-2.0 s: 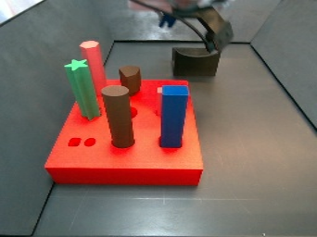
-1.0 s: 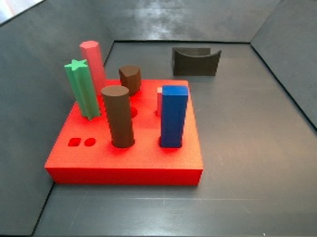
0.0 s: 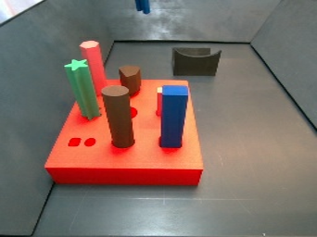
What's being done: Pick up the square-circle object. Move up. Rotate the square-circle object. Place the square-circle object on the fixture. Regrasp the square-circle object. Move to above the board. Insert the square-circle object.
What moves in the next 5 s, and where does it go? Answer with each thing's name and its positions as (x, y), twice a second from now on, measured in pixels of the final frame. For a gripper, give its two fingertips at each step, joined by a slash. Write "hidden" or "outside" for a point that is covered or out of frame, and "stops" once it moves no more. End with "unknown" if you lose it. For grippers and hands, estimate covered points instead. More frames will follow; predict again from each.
blue two-pronged square-circle peg: (142, 0) (138, 0) (138, 0) (137, 0) (137, 0) (137, 0) (137, 2) (137, 7) (137, 12) (137, 22) (139, 38)
gripper: outside outside outside outside outside outside outside outside outside (131, 19)/(146, 19) (133, 39)/(147, 39)

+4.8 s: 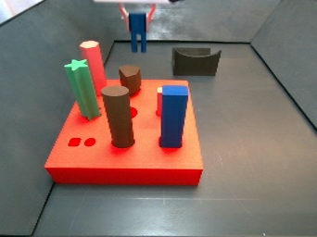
blue two-pronged square-circle peg: (138, 32) (139, 48) (140, 52) stops
gripper: (132, 32)/(147, 32) (134, 49)/(147, 49) (128, 53)/(154, 53) (126, 53)/(156, 53) (126, 53)/(156, 53) (126, 52)/(156, 52) (125, 32)/(156, 32) (123, 26)/(155, 23) (124, 28)/(153, 22) (128, 30)/(149, 21) (133, 31)/(145, 20)

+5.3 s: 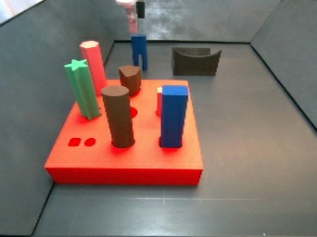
blue two-pronged square-circle peg: (140, 52) (140, 52) (140, 52) (140, 52) (140, 52) (140, 52) (140, 52) (142, 45) (147, 28) (152, 10) hidden
gripper: (136, 31)/(142, 19) (142, 31)/(137, 20) (147, 30)/(131, 20) (151, 29)/(127, 22) (154, 27)/(124, 23) (155, 25)/(123, 25) (154, 38)/(123, 38) (148, 52)/(131, 51) (153, 35)/(140, 35) (160, 10)/(146, 10) outside

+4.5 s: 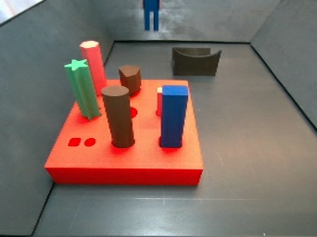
blue two-pronged square-circle peg: (152, 10) hidden hidden hidden hidden hidden hidden hidden (56, 1) (49, 40) (51, 76)
gripper: (160, 10)/(146, 10) outside outside outside outside outside outside outside outside (68, 38)/(35, 39) (70, 76)/(39, 77)

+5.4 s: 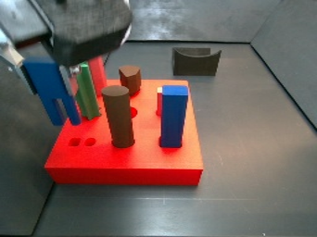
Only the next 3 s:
blue two-pronged square-circle peg: (53, 92) (57, 101) (60, 110) (65, 115) (69, 119) (71, 124) (72, 128)
gripper: (71, 92)/(42, 92) (72, 107)/(44, 105) (80, 116)/(53, 114) (84, 117)/(58, 116) (85, 117)/(59, 117) (88, 123)/(63, 121) (90, 128)/(66, 126)

